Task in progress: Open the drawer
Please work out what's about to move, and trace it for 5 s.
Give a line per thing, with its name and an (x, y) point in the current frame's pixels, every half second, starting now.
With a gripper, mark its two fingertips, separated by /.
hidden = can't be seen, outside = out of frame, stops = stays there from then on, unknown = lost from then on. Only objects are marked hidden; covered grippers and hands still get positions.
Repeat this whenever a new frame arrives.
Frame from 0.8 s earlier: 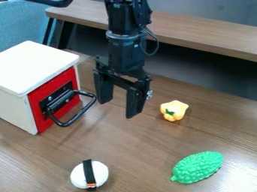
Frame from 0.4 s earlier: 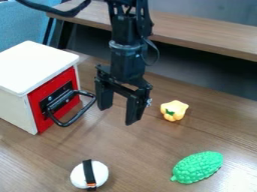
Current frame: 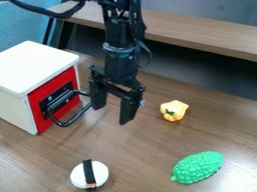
red-fronted wooden drawer with black handle: (38, 91) (38, 91) (38, 91) (38, 91) (38, 91) (39, 92) (51, 96) (66, 103) (74, 107) (79, 109) (79, 109)
black robot gripper: (98, 108)/(125, 123) (77, 101)/(102, 117) (65, 101)/(87, 116) (64, 102)/(85, 117) (67, 109)/(89, 124) (75, 115)/(98, 129) (95, 123)/(117, 137) (114, 132)/(135, 148) (124, 137)/(145, 154) (127, 137)/(149, 155) (118, 128)/(141, 147)

